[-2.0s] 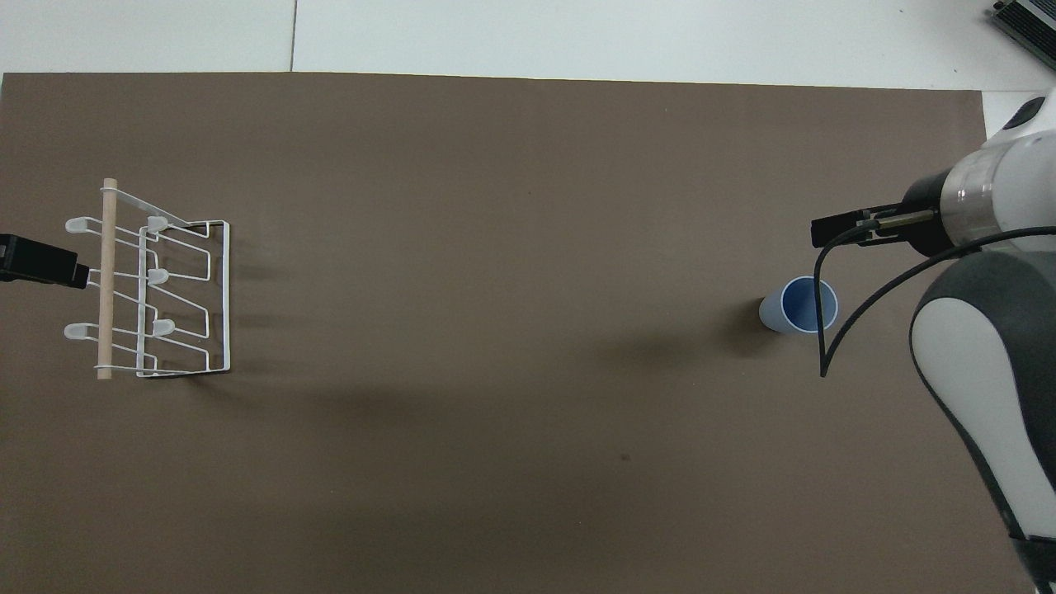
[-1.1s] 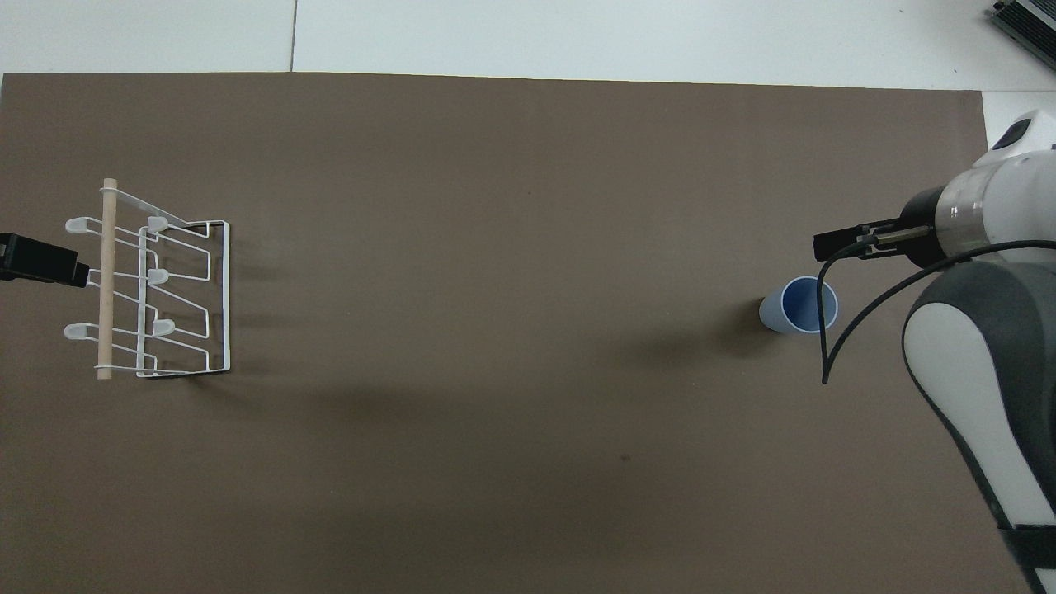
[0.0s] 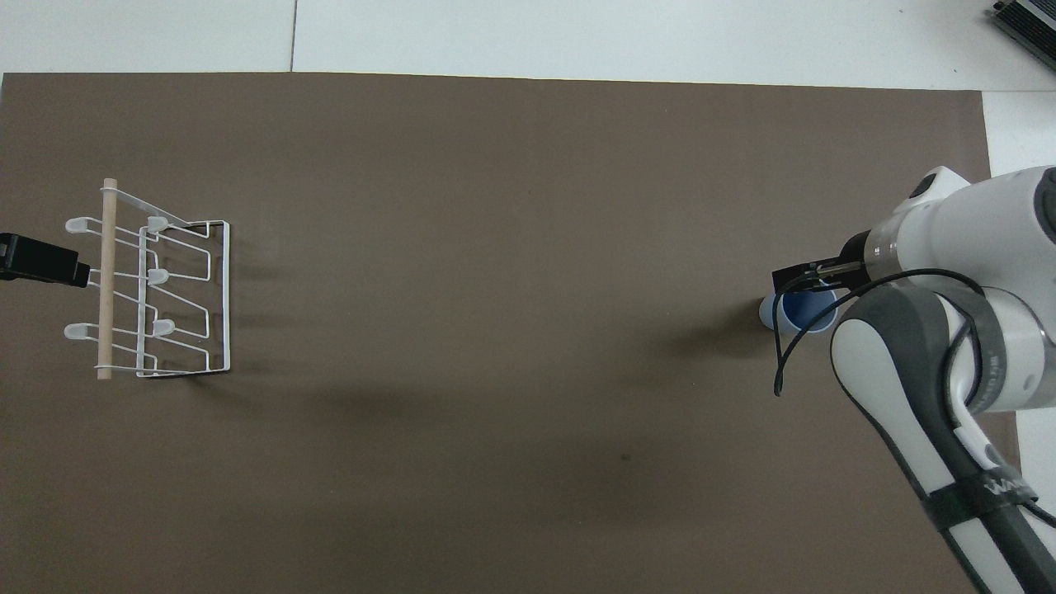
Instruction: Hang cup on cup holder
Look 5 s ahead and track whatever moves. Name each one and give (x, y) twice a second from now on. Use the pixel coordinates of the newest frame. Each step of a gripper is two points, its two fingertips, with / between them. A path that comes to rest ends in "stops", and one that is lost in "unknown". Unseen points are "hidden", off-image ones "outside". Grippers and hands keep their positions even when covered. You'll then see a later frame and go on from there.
blue plastic cup: (799, 307) (799, 307) (799, 307) (799, 307) (799, 307) (868, 224) (876, 228) (821, 279) (729, 290) (551, 314) (478, 321)
robot's left gripper: (70, 273)/outside (70, 273)/outside (70, 273)/outside (70, 273)/outside (70, 273)/outside (70, 273)/outside (71, 273)/outside (78, 273)/outside (102, 282)/(18, 257) (128, 300)/(72, 241) (173, 323)/(153, 243)
robot's right gripper: (823, 288)/(761, 296) (786, 309)/(727, 318) (782, 316)/(724, 324) (758, 325)/(742, 327) (776, 308)/(773, 308) (827, 237)/(823, 238) (820, 258)/(817, 259) (767, 295)/(764, 295) (650, 292)/(647, 292) (504, 306)/(501, 304) (419, 300)/(417, 297)

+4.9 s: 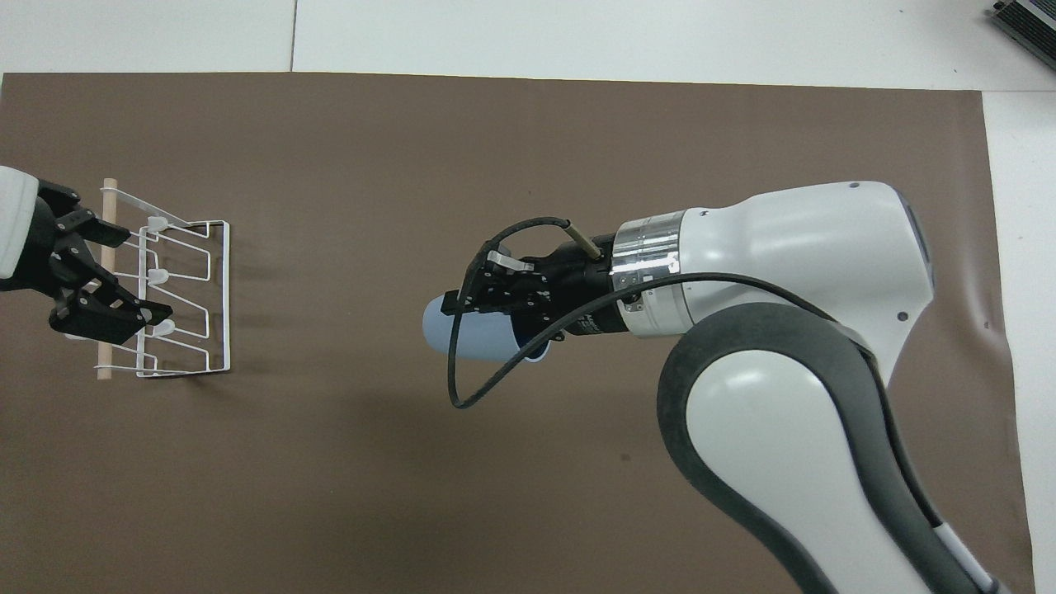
blue plastic cup: (487, 325) (426, 294) (398, 299) (403, 295) (402, 296) (399, 297) (399, 297) (399, 296) (399, 293) (398, 288) (396, 284)
robot's left gripper: (168, 320)/(144, 240) (235, 345)/(231, 261) (306, 360)/(307, 272) (341, 345)/(340, 257) (356, 329)/(354, 244) (377, 332)/(376, 246) (387, 332)/(387, 248) (389, 327)/(390, 253) (390, 325)/(391, 255) (390, 322)/(391, 252) (378, 318)/(378, 249)
robot's right gripper: (426, 303)/(423, 300) (400, 262)/(398, 258) (366, 262)/(364, 259) (371, 258)/(369, 254) (369, 260)/(367, 256) (369, 260)/(366, 256) (368, 260)/(366, 256) (369, 260)/(367, 256) (377, 266)/(365, 242) (386, 268)/(368, 230) (393, 261)/(376, 222)

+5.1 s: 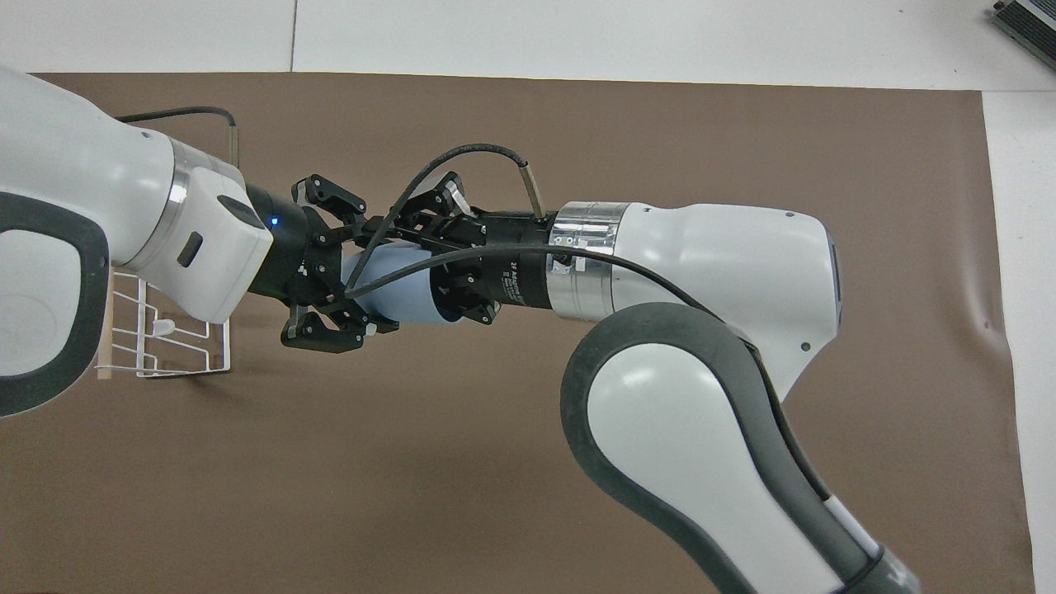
blue plastic cup: (396, 284) (343, 266) (210, 239) (172, 223) hidden hidden hidden hidden hidden (186, 236) (185, 233)
robot's left gripper: (371, 317)/(371, 248) (287, 294)/(286, 225) (173, 269)/(174, 199) (110, 244)/(110, 178) (93, 224)/(88, 159) (77, 231)/(74, 168) (88, 243)/(79, 183) (94, 250)/(85, 190) (96, 257)/(85, 183) (66, 259)/(41, 183) (69, 301)/(6, 230)
robot's right gripper: (399, 255)/(382, 215) (466, 232)/(452, 189) (526, 239)/(507, 202) (589, 256)/(557, 239) (695, 267)/(657, 269) (783, 268)/(743, 274) (807, 281)/(765, 288) (811, 281)/(762, 290) (815, 282)/(761, 291) (837, 280)/(767, 283) (843, 275)/(766, 275)

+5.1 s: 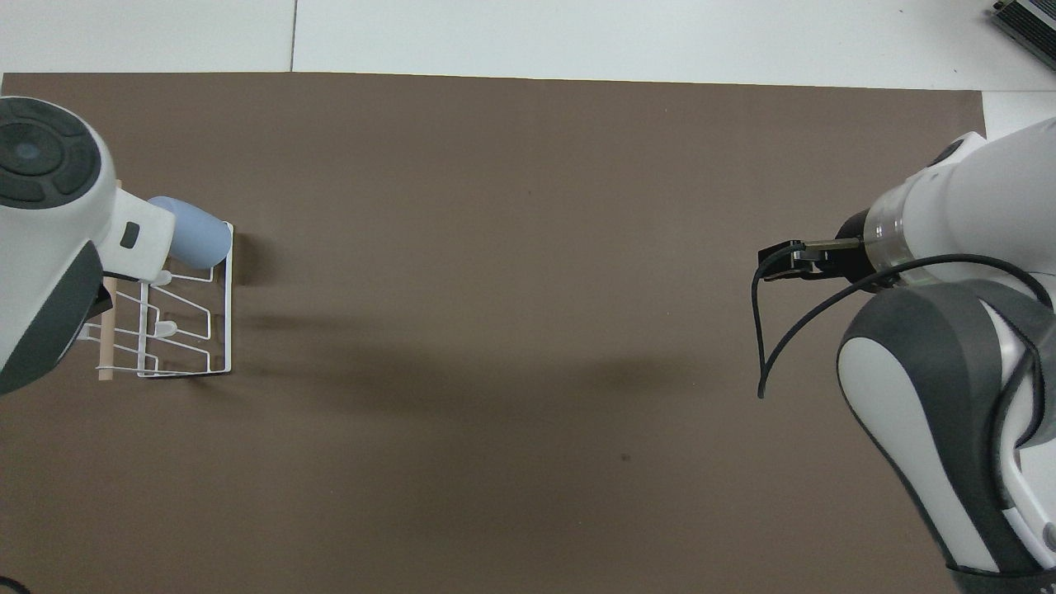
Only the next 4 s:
robot's left gripper: (71, 309)/(2, 242) (133, 321)/(52, 286) (92, 307)/(5, 284) (48, 294)/outside (67, 255)/outside (70, 259)/outside (72, 291)/outside (76, 286)/outside (75, 271)/outside

